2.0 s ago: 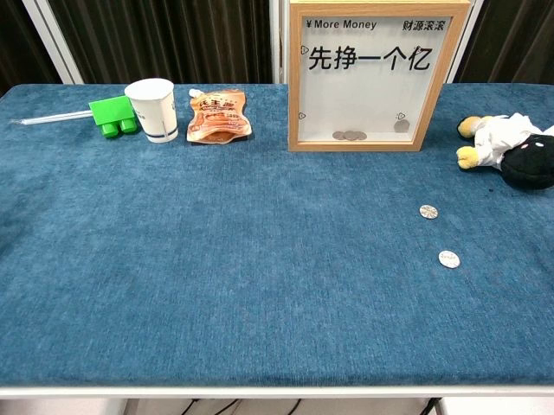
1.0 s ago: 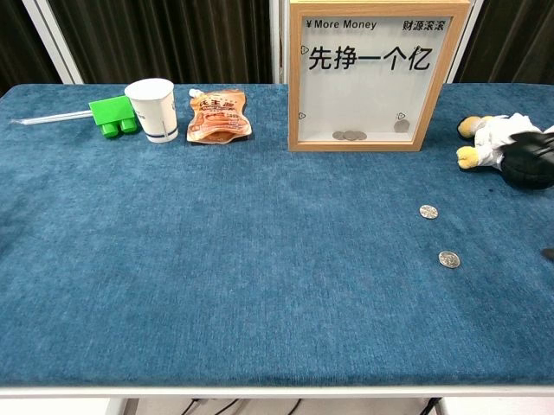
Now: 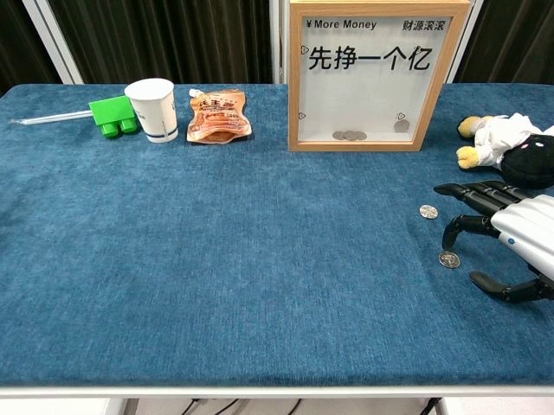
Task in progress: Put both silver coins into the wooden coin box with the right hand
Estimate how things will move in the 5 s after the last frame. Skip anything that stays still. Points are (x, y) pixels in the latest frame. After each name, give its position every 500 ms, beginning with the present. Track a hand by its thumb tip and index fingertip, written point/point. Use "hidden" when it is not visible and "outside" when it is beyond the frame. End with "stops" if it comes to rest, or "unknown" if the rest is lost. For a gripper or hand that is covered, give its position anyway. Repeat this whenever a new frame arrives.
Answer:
black and white robot hand: (472, 276)/(447, 248) (468, 273)/(446, 253) (464, 268)/(448, 258) (459, 264)/(450, 256) (450, 265)/(437, 247) (449, 265)/(443, 258) (448, 265)/(444, 258) (462, 188)/(456, 180) (490, 19)/(483, 9) outside outside

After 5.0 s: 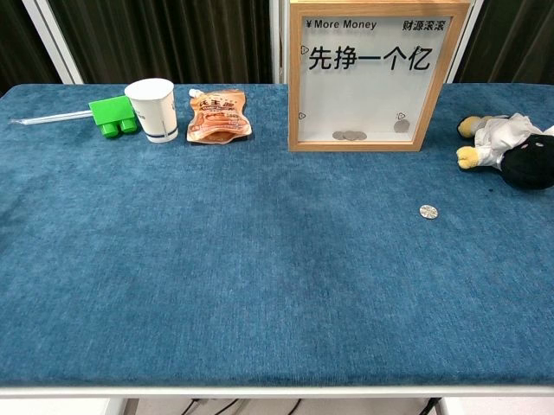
black and white robot hand: outside outside (400, 0)/(396, 0) (400, 2)/(395, 0) (405, 3)/(397, 0) outside outside outside (504, 219)/(493, 169) (469, 226)/(448, 187) (451, 227)/(429, 200)

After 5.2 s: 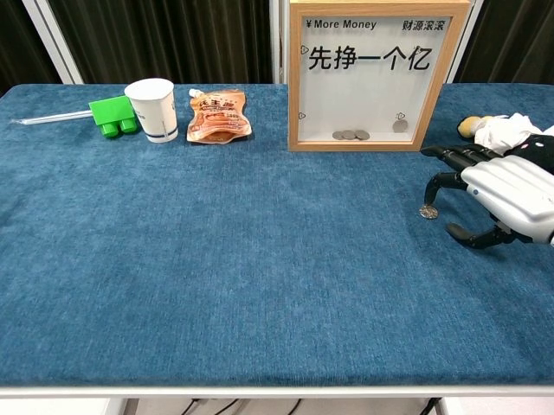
smaller silver coin: (428, 212) (428, 212) (428, 211) (430, 212) (435, 214) (438, 215) (437, 215) (437, 207) (455, 140) (481, 59) hidden
black and white robot hand: (448, 227)/(428, 204) (446, 225)/(427, 205) (445, 223)/(425, 207) (443, 220)/(426, 208) (438, 217)/(432, 212) (438, 218)/(433, 211) (438, 219)/(435, 211) (439, 210)/(437, 203) (457, 144)/(453, 135) (485, 64)/(479, 53) outside

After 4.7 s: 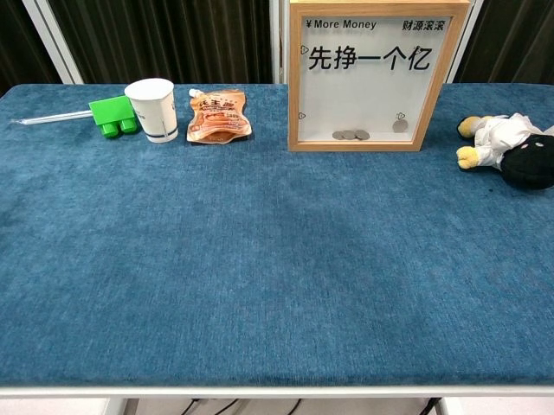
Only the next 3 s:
larger silver coin: (362, 135) (362, 135) (362, 135) (362, 135) (362, 135) (385, 135) (400, 136)

